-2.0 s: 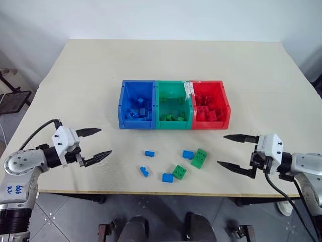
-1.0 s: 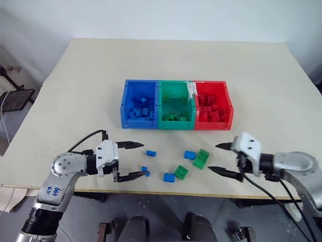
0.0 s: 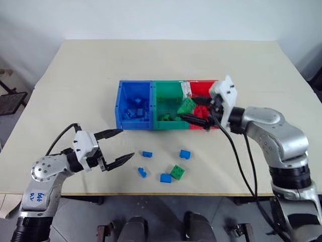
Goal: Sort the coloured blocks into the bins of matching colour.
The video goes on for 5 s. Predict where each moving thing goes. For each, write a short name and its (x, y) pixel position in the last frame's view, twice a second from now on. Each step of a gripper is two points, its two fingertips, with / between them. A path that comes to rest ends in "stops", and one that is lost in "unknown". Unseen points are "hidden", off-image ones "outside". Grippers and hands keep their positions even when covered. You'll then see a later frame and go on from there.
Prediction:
large green block: (187, 107) (172, 104) (168, 103) (167, 103) (166, 103) hidden hidden (166, 103) (168, 103) (169, 103) (162, 103)
square blue block: (185, 154) (186, 154) (185, 154) (185, 154) (176, 142) (143, 107) (136, 114) (139, 113) (141, 113) (142, 113) (135, 114)
square green block: (177, 172) (178, 172) (178, 172) (177, 172) (176, 172) (175, 172) (175, 172) (177, 172) (178, 172) (179, 166) (174, 94)
left gripper: (123, 130)/(135, 153) (114, 130)/(126, 152) (128, 139)/(136, 164) (132, 144)/(137, 169) (121, 143)/(130, 167) (98, 135)/(116, 154) (102, 140)/(117, 159) (132, 151)/(137, 177) (133, 160)/(137, 188) (129, 158)/(134, 185) (118, 137)/(131, 157)
right gripper: (189, 99)/(177, 115) (188, 95)/(176, 112) (217, 129)/(209, 152) (196, 143)/(193, 163) (179, 140)/(177, 148) (149, 100)/(144, 112) (154, 98)/(145, 120) (216, 143)/(212, 168) (182, 157)/(181, 184) (179, 160)/(177, 172) (177, 89)/(169, 99)

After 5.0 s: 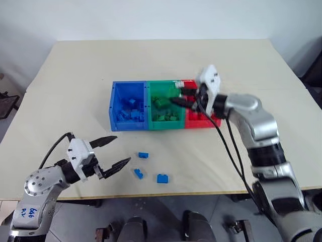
square green block: (174, 94) (154, 109) (156, 109) (157, 109) (155, 109) (151, 109) hidden (151, 109) (156, 109) stops
square blue block: (163, 178) (162, 179) (163, 178) (163, 178) (158, 165) (140, 125) (127, 111) (129, 114) (133, 114) stops
narrow blue block: (143, 155) (142, 156) (143, 155) (144, 155) (143, 156) (140, 156) (140, 157) (140, 156) (143, 155) (145, 149) (140, 126)
left gripper: (118, 137)/(131, 157) (105, 139)/(119, 158) (130, 154)/(135, 180) (122, 158)/(127, 184) (117, 158)/(124, 184) (104, 145)/(119, 165) (92, 144)/(108, 162) (86, 144)/(97, 164) (135, 140)/(141, 160) (146, 144)/(148, 152) (131, 127)/(136, 135)
right gripper: (177, 89)/(169, 99) (180, 94)/(171, 113) (214, 148)/(215, 172) (165, 161)/(168, 186) (156, 160)/(156, 170) (141, 113)/(137, 125) (147, 103)/(143, 121) (196, 141)/(196, 167) (203, 143)/(199, 169) (208, 142)/(203, 169) (208, 131)/(200, 156)

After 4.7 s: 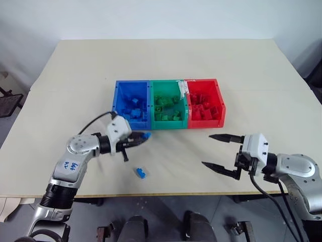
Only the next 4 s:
narrow blue block: (146, 136) (136, 120) (126, 105) (130, 104) (131, 103) (132, 103) hidden (132, 103) (132, 103)
narrow blue block: (141, 173) (139, 174) (138, 174) (140, 173) (141, 173) (141, 159) (139, 103) (144, 107) (144, 106)
left gripper: (146, 134)/(148, 138) (121, 122)/(129, 132) (96, 110)/(109, 127) (93, 149)/(100, 173) (140, 161)/(141, 184) (145, 154)/(146, 163) (137, 94)/(145, 101) (121, 104)/(133, 117) (96, 136)/(105, 158)
right gripper: (208, 136)/(201, 162) (207, 127)/(199, 153) (206, 118)/(197, 143) (192, 140)/(192, 167) (197, 151)/(197, 178) (205, 148)/(201, 174) (219, 123)/(205, 144) (217, 119)/(204, 142) (212, 132)/(206, 155)

